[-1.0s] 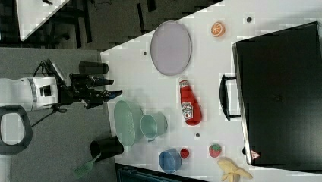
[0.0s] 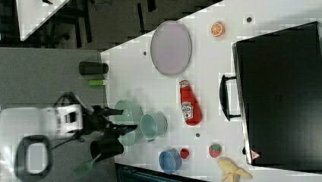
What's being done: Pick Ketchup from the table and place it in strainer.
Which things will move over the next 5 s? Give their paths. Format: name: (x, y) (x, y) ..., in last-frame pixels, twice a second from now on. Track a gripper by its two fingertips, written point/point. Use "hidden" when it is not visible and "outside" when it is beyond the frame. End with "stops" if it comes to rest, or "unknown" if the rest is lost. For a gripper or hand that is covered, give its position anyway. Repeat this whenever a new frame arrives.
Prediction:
red ketchup bottle: (190, 103) (190, 103) (190, 103) (189, 103) (186, 102) (182, 101) (171, 101) (133, 101) (107, 106) (105, 122) (113, 128)
black robot gripper: (123, 112)/(137, 126) (151, 118)/(159, 120) (169, 113)/(175, 113) (181, 106)/(188, 107) (181, 106)/(187, 106) (180, 105)/(187, 106) (171, 105)/(178, 105) (135, 106)/(141, 106) (110, 111)/(115, 111) (108, 126)/(112, 126) (114, 132)/(117, 132)

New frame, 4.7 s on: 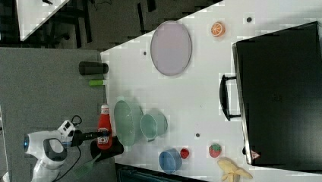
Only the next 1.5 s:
red ketchup bottle: (104, 129) (120, 128) (130, 128) (130, 128)
black robot gripper: (107, 133)/(111, 133) (119, 131)/(122, 131) (115, 119)/(121, 120) (88, 93)/(102, 97)

